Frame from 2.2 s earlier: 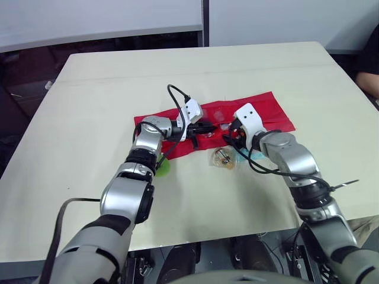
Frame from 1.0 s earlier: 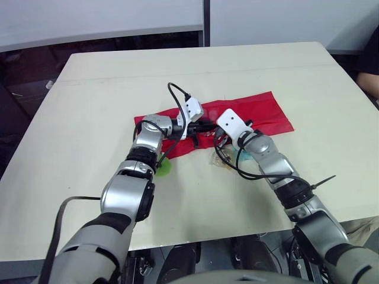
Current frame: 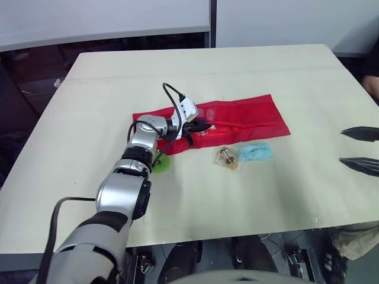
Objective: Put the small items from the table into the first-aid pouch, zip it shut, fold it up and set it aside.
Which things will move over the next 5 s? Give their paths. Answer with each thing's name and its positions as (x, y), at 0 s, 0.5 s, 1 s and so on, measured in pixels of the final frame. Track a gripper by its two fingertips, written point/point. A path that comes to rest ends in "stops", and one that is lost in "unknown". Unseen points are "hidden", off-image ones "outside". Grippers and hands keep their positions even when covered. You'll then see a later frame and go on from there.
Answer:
clear bag of small items: (227, 158) (227, 158) (227, 158) (230, 150) (233, 142) (236, 134) (232, 133) (230, 128) stops
green ring zipper pull: (158, 162) (158, 162) (158, 162) (158, 162) (158, 162) (158, 162) (158, 162) (167, 172) (172, 179) stops
left gripper: (212, 126)/(212, 125) (212, 126)/(212, 125) (212, 127)/(212, 125) (212, 127)/(212, 125) (212, 127)/(212, 125) (213, 127)/(213, 125) (216, 127)/(216, 125) (218, 129)/(218, 127) stops
right gripper: (339, 159)/(340, 132) (338, 157)/(338, 123) (255, 175)/(264, 146) (249, 164)/(255, 144) (243, 154)/(247, 142) (236, 144)/(239, 141) (230, 140)/(233, 137) (225, 131)/(228, 129) (225, 130)/(231, 125) (235, 137)/(242, 131) (240, 135)/(243, 133)

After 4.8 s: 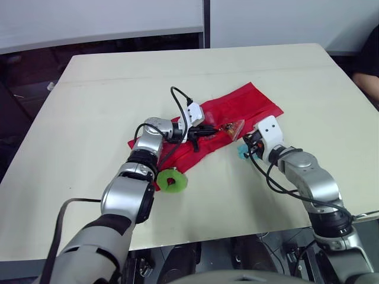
red first-aid pouch: (205, 130) (205, 130) (205, 130) (205, 131) (201, 133) (196, 134) (193, 136) (192, 136) (197, 135) stops
clear bag of small items: (232, 129) (230, 126) (228, 124) (227, 122) hidden hidden hidden hidden hidden hidden hidden
light blue packet: (255, 150) (252, 146) (249, 142) (247, 137) (250, 136) (255, 146) (260, 152) (262, 151) (265, 153) stops
green ring zipper pull: (172, 180) (172, 180) (172, 180) (177, 184) (176, 187) (157, 185) (145, 184) (140, 180) (142, 177) (147, 179) (149, 179)
left gripper: (219, 131)/(219, 130) (219, 132)/(219, 130) (220, 132)/(220, 130) (220, 133)/(220, 131) (216, 134)/(216, 132) (206, 138)/(206, 136) (201, 143)/(201, 135) (201, 142)/(203, 118) (230, 141)/(225, 125) (224, 152)/(222, 149) (216, 140)/(216, 139)
right gripper: (243, 138)/(246, 135) (236, 132)/(239, 130) (230, 126)/(232, 124) (222, 121)/(224, 119) (220, 122)/(222, 120) (234, 127)/(236, 125) (254, 131)/(256, 128) (272, 133)/(273, 131) (295, 141)/(296, 138) (309, 149)/(310, 147) (300, 165)/(319, 137)

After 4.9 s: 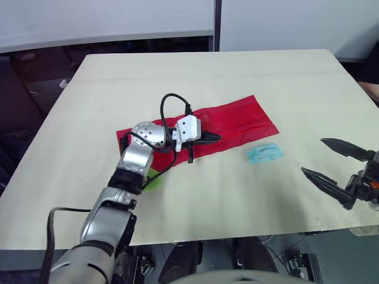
red first-aid pouch: (196, 135) (201, 134) (201, 134) (201, 134) (200, 134) (195, 131) (192, 128) (191, 126) stops
clear bag of small items: hidden (217, 126) (217, 126) (217, 126) (215, 126) (210, 126) (206, 124) (205, 122) (204, 121) hidden hidden
green ring zipper pull: (149, 179) hidden (153, 176) (151, 177) (151, 176) (143, 167) (137, 157) (135, 151) (134, 148) stops
left gripper: (223, 138)/(222, 137) (191, 148)/(190, 146) (176, 148)/(168, 138) (191, 148)/(175, 133) (191, 148)/(180, 138) (181, 137)/(180, 135) (182, 132)/(182, 124) (192, 135)/(191, 116) (203, 137)/(202, 111) (219, 136)/(215, 112) (235, 136)/(229, 114)
right gripper: (301, 168)/(320, 140) (296, 154)/(313, 125) (284, 156)/(297, 124) (281, 155)/(295, 125) (280, 155)/(296, 125) (277, 153)/(292, 124) (282, 155)/(298, 126) (294, 158)/(312, 130) (304, 160)/(325, 134) (312, 161)/(337, 137) (319, 162)/(348, 140)

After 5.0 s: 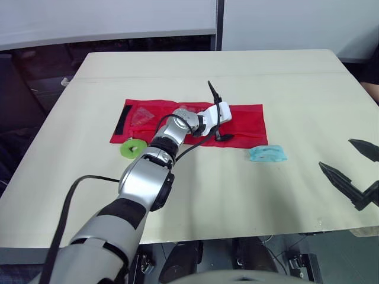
red first-aid pouch: (191, 124) (190, 123) (190, 122) (194, 123) (200, 124) (205, 126) (212, 127) (215, 127) (214, 127) (211, 128) (218, 130)
light blue packet: (268, 154) (268, 154) (268, 154) (266, 151) (263, 143) (260, 135) (258, 122) (261, 121) (259, 121) (257, 121) (264, 122)
green ring zipper pull: (134, 149) (133, 149) (133, 149) (134, 149) (136, 150) (138, 151) (142, 153) (146, 154) (145, 156) (144, 158) (151, 160)
left gripper: (235, 136)/(229, 114) (232, 127)/(230, 123) (234, 126)/(233, 124) (239, 127)/(238, 125) (245, 128)/(245, 126) (252, 129)/(251, 127) (257, 131)/(257, 129) (262, 127)/(261, 126) (239, 137)/(239, 126) (209, 151)/(212, 127) (191, 156)/(191, 128)
right gripper: (319, 162)/(348, 140) (305, 165)/(329, 141) (279, 167)/(293, 144) (268, 161)/(274, 142) (264, 151)/(269, 139) (261, 141)/(264, 136) (258, 133)/(267, 127) (261, 137)/(282, 126) (267, 139)/(284, 131) (274, 141)/(284, 137) (282, 144)/(289, 140)

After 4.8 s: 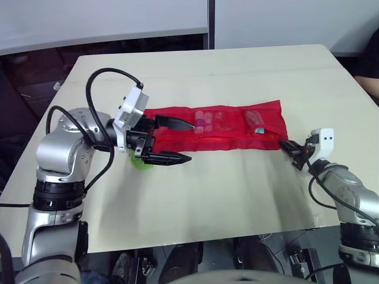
red first-aid pouch: (210, 128) (230, 132) (251, 136) (268, 140) (270, 140) (273, 140) (276, 139) (282, 138) (283, 137) (280, 137) (259, 136)
clear bag of small items: (224, 124) (244, 128) (264, 131) (280, 134) (281, 134) (282, 134) (285, 134) (292, 133) (293, 132) hidden hidden
light blue packet: (255, 121) (276, 124) (297, 127) (313, 130) (315, 130) (316, 130) (319, 130) (327, 131) (328, 131) (325, 130) (306, 129)
green ring zipper pull: (143, 159) (163, 163) (182, 168) (199, 171) (202, 171) (205, 170) (209, 168) (214, 167) (216, 163) (228, 148) (286, 143)
left gripper: (192, 159)/(195, 127) (188, 153)/(185, 129) (185, 148)/(175, 131) (184, 143)/(169, 133) (192, 143)/(182, 136) (200, 143)/(195, 139) (207, 143)/(205, 140) (214, 143)/(212, 141) (214, 143)/(212, 140) (209, 144)/(207, 141) (187, 144)/(185, 142)
right gripper: (278, 143)/(283, 141) (287, 146)/(298, 138) (295, 150)/(314, 136) (298, 154)/(321, 134) (279, 157)/(300, 133) (259, 161)/(278, 133) (237, 169)/(253, 141) (211, 186)/(221, 160) (211, 178)/(216, 164) (226, 152)/(229, 149) (285, 145)/(287, 142)

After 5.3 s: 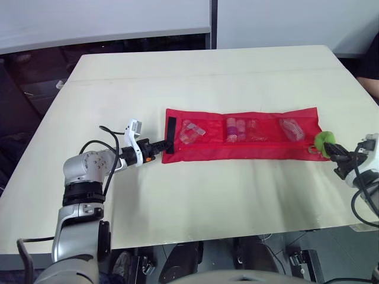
red first-aid pouch: (244, 135) (236, 136) (218, 136) (215, 136) (216, 136) (215, 136) (211, 136) (207, 134) (220, 136) (224, 141) (218, 143)
clear bag of small items: (256, 133) (247, 133) (229, 131) (227, 131) (228, 131) (227, 131) (224, 131) (219, 130) (234, 134) (253, 140) hidden
light blue packet: (292, 130) (284, 130) (265, 126) (262, 126) (263, 126) (262, 126) (259, 125) (252, 122) (265, 125) hidden hidden
green ring zipper pull: (325, 144) (344, 145) (319, 152) (315, 154) (316, 154) (314, 151) (310, 146) (295, 135) (302, 132) (285, 126) (245, 140)
left gripper: (172, 144)/(171, 142) (163, 145)/(161, 142) (145, 148)/(143, 146) (147, 145)/(146, 139) (180, 147)/(181, 123) (200, 149)/(203, 114) (202, 153)/(206, 117) (204, 153)/(207, 117) (203, 152)/(207, 118) (202, 146)/(204, 112) (201, 147)/(202, 113)
right gripper: (324, 146)/(326, 143) (343, 152)/(351, 145) (320, 150)/(347, 147) (294, 152)/(315, 148) (287, 154)/(307, 155) (280, 151)/(296, 153) (275, 141)/(278, 141) (278, 137)/(281, 135) (293, 141)/(297, 139) (272, 144)/(276, 140) (243, 168)/(247, 152)

